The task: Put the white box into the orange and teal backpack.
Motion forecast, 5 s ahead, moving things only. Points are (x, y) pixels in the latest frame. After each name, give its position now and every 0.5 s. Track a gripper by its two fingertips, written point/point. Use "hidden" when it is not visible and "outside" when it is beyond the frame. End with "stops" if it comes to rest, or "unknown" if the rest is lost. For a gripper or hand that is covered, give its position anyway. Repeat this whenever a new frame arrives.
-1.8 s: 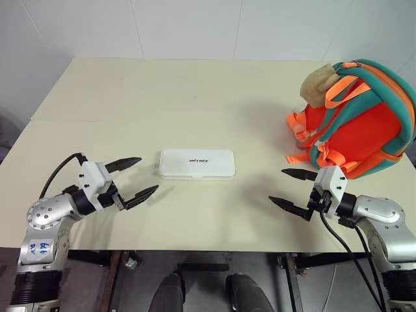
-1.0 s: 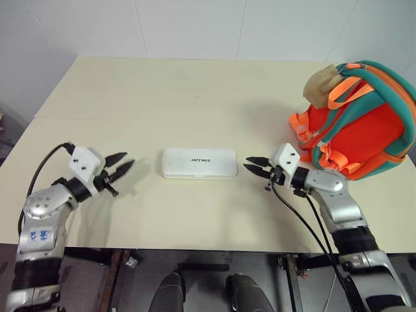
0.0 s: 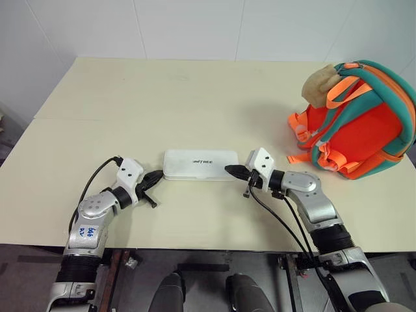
white box: (200, 165) (200, 165) (204, 165) (216, 177) (227, 188) (233, 189) (233, 189) (233, 189) (233, 191) (233, 194) (230, 201)
left gripper: (163, 172)/(162, 174) (160, 165)/(159, 168) (168, 159)/(166, 163) (177, 171)/(176, 175) (188, 178)/(187, 182) (167, 180)/(181, 196) (182, 182)/(192, 189) (198, 184)/(203, 183) (205, 189)/(212, 187) (212, 193)/(219, 191) (205, 201)/(212, 200)
right gripper: (225, 167)/(225, 169) (249, 153)/(249, 155) (240, 159)/(241, 162) (253, 170)/(254, 174) (266, 182)/(267, 186) (291, 157)/(277, 177) (283, 170)/(269, 185) (274, 184)/(262, 192) (273, 183)/(259, 193) (272, 184)/(256, 194) (279, 180)/(264, 191)

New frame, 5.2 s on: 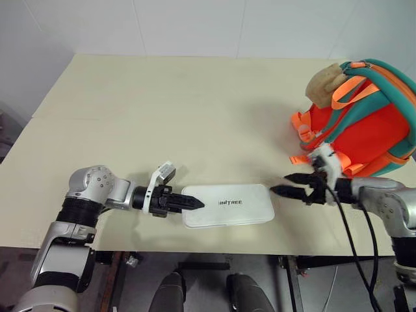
white box: (228, 205) (224, 192) (218, 181) (200, 169) (171, 144) (165, 118) (154, 88) (174, 115) (169, 113) (171, 111) (189, 97)
orange and teal backpack: (358, 120) (355, 117) (353, 114) (337, 111) (291, 134) (266, 162) (261, 156) (258, 153) (258, 152) (262, 149) (270, 145)
tan plush zipper charm: (320, 85) (320, 82) (318, 79) (301, 80) (248, 125) (237, 173) (234, 167) (226, 162) (225, 160) (225, 154) (228, 146)
left gripper: (198, 205)/(205, 205) (196, 196)/(202, 195) (192, 187)/(200, 186) (178, 177)/(185, 175) (152, 158)/(159, 156) (140, 145)/(147, 142) (120, 125)/(130, 124) (131, 131)/(145, 140) (130, 119)/(142, 135) (139, 112)/(146, 132) (158, 87)/(160, 111)
right gripper: (283, 177)/(270, 189) (304, 143)/(294, 148) (314, 115)/(311, 114) (297, 116)/(293, 113) (274, 155)/(270, 154) (283, 196)/(280, 202) (274, 185)/(270, 189) (268, 183)/(263, 187) (268, 184)/(262, 187) (267, 182)/(262, 185) (267, 180)/(262, 184)

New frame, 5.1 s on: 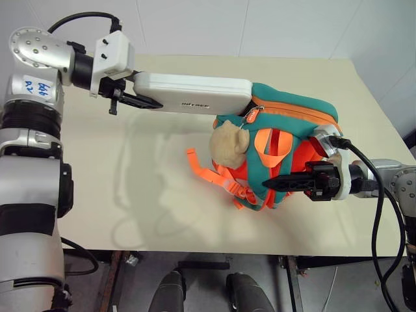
white box: (193, 94) (198, 96) (219, 109) (251, 126) (268, 138) hidden hidden hidden hidden hidden hidden
orange and teal backpack: (272, 144) (274, 139) (279, 141) (286, 151) (290, 154) (285, 152) (281, 152) (279, 152) stops
tan plush zipper charm: (229, 145) (233, 137) (242, 139) (253, 154) (254, 153) (246, 148) (244, 148) (243, 149) (241, 149) (239, 149) (229, 142)
left gripper: (162, 82)/(163, 106) (172, 81)/(169, 105) (195, 97)/(191, 119) (231, 117)/(226, 136) (247, 127)/(238, 151) (229, 113)/(220, 145) (207, 108)/(205, 141) (225, 134)/(219, 165) (230, 118)/(228, 157) (237, 130)/(235, 164) (228, 128)/(230, 147)
right gripper: (267, 180)/(262, 183) (273, 175)/(268, 179) (286, 174)/(282, 178) (300, 184)/(298, 189) (298, 182)/(295, 186) (290, 180)/(286, 185) (284, 179)/(280, 183) (282, 180)/(277, 183) (279, 180)/(274, 184) (277, 180)/(272, 184) (275, 180)/(270, 184)

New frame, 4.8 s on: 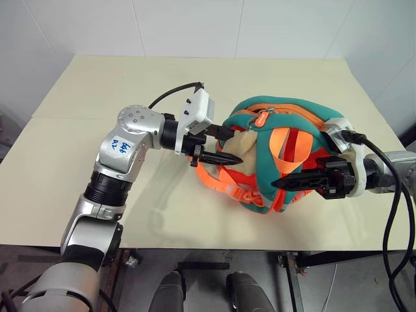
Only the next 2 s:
tan plush zipper charm: (239, 151) (214, 129) (194, 134) (198, 156) (199, 163)
left gripper: (243, 138)/(243, 161) (204, 112)/(211, 127) (186, 120)/(192, 132) (192, 147)/(197, 157) (178, 170)/(179, 193)
right gripper: (276, 180)/(270, 184) (274, 180)/(269, 184) (276, 181)/(271, 185) (279, 181)/(274, 185) (285, 169)/(277, 186)

